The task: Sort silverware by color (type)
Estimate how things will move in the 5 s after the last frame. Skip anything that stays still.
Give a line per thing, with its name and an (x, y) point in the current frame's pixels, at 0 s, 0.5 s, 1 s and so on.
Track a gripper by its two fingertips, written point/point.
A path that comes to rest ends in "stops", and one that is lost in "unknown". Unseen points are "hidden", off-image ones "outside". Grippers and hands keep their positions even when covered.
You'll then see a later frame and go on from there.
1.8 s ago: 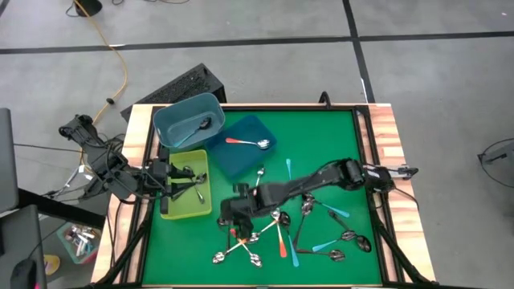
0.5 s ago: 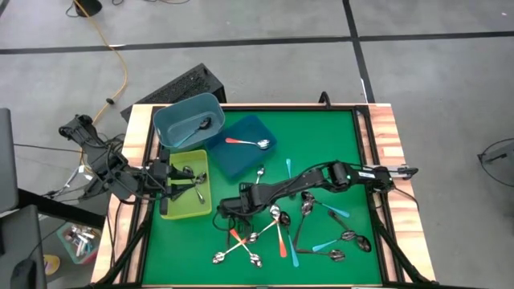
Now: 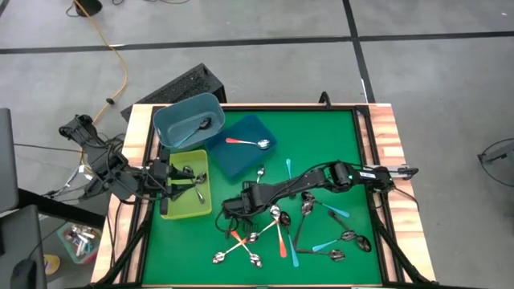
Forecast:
black spoon: hidden hidden (252, 187) (231, 191) (207, 190) (194, 188) (189, 185) (189, 181) (189, 182) stops
robot's right gripper: (247, 207)/(247, 207) (260, 191)/(260, 191) (269, 177)/(269, 177) (238, 189)/(238, 189) (207, 192)/(207, 191) (188, 189)/(188, 189) (187, 185)/(187, 185) (187, 175)/(187, 175) (187, 175)/(187, 174) (188, 173)/(188, 172) (189, 177)/(191, 174)

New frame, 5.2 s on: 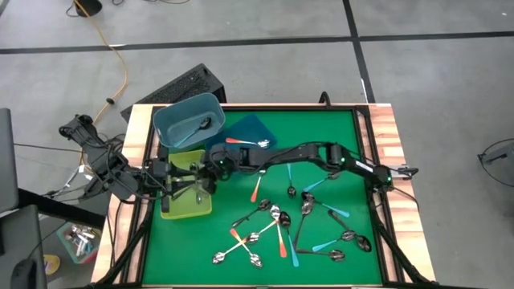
black spoon: (253, 212) (253, 212) (253, 212) hidden hidden hidden hidden hidden (234, 199) (222, 192) (210, 184)
robot's right gripper: (196, 176)/(198, 173) (236, 185)/(237, 181) (257, 212)/(257, 208) (250, 220)/(249, 213) (255, 218)/(252, 208) (252, 211)/(251, 208) (251, 209)/(250, 209) (245, 206)/(245, 206) (231, 202)/(231, 202) (218, 196)/(218, 196) (209, 187)/(209, 187)

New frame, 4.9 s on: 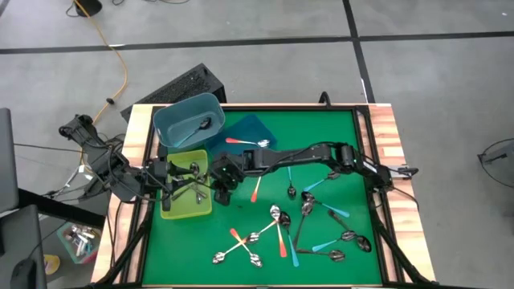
black spoon: (213, 187) (201, 173) (196, 153) (198, 126) (201, 108) (201, 108) (203, 110) (205, 113) (206, 112) (202, 121) (202, 121)
robot's right gripper: (210, 189)/(210, 188) (204, 176)/(204, 176) (198, 155)/(198, 155) (198, 127)/(198, 127) (202, 106)/(202, 106) (199, 108)/(199, 108) (202, 112)/(202, 112) (205, 114)/(205, 114) (206, 114)/(207, 113) (204, 114)/(207, 111) (200, 109)/(201, 107)

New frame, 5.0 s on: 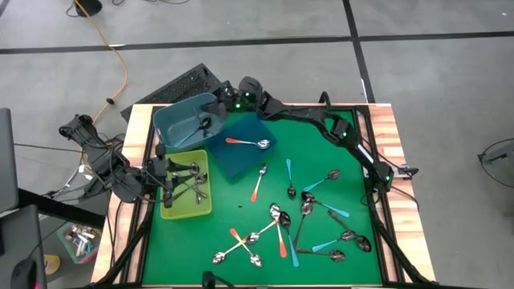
robot's left gripper: (193, 168)/(194, 175) (193, 170)/(194, 176) (193, 169)/(194, 176) (193, 173)/(194, 179) (193, 172)/(194, 178) (192, 172)/(193, 178) (192, 172)/(193, 178) (192, 172)/(193, 178) (193, 173)/(194, 179) (197, 180)/(198, 186) (197, 179)/(197, 185)
robot's right gripper: (200, 109)/(201, 107) (207, 128)/(204, 127) (207, 154)/(203, 153) (211, 177)/(209, 177) (214, 163)/(214, 161) (254, 167)/(254, 164) (280, 211)/(280, 207) (296, 249)/(299, 239) (301, 263)/(307, 250) (301, 223)/(304, 212) (278, 216)/(282, 211)

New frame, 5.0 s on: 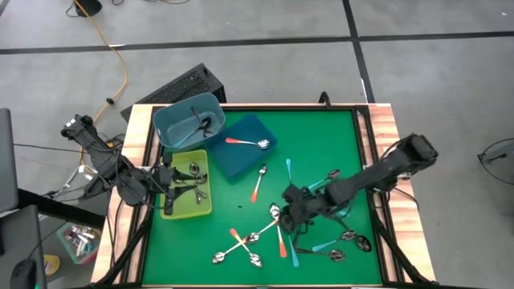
red-handled silver spoon: (279, 230) (279, 230) (279, 229) (280, 229) (280, 229) (271, 221) (261, 213) (253, 202) (247, 189) (240, 175) (241, 160)
robot's right gripper: (278, 216)/(282, 211) (273, 231)/(277, 226) (276, 235)/(283, 228) (278, 228)/(284, 224) (281, 225)/(281, 225) (276, 223)/(276, 223) (267, 214)/(267, 214) (248, 204)/(249, 204) (237, 196)/(237, 195) (237, 180)/(238, 179) (241, 158)/(241, 158)

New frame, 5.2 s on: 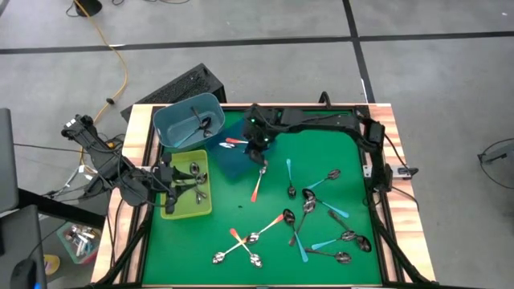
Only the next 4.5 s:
red-handled silver spoon: (243, 153) (243, 142) (243, 136) (243, 144) (246, 147) (246, 149) stops
robot's left gripper: (196, 178)/(197, 184) (196, 174)/(197, 180) (195, 174)/(196, 180) (194, 172)/(195, 178) (194, 172)/(195, 178) (194, 172)/(195, 177) (194, 172)/(195, 177) (193, 171)/(194, 177) (186, 164)/(187, 170) (183, 168)/(183, 174)
robot's right gripper: (244, 153)/(244, 153) (245, 143)/(245, 142) (246, 134)/(246, 133) (243, 144)/(243, 143) (248, 150)/(248, 149) (248, 150)/(248, 148) (246, 146)/(246, 141) (257, 139)/(257, 132) (284, 141)/(285, 135) (290, 169)/(291, 163)

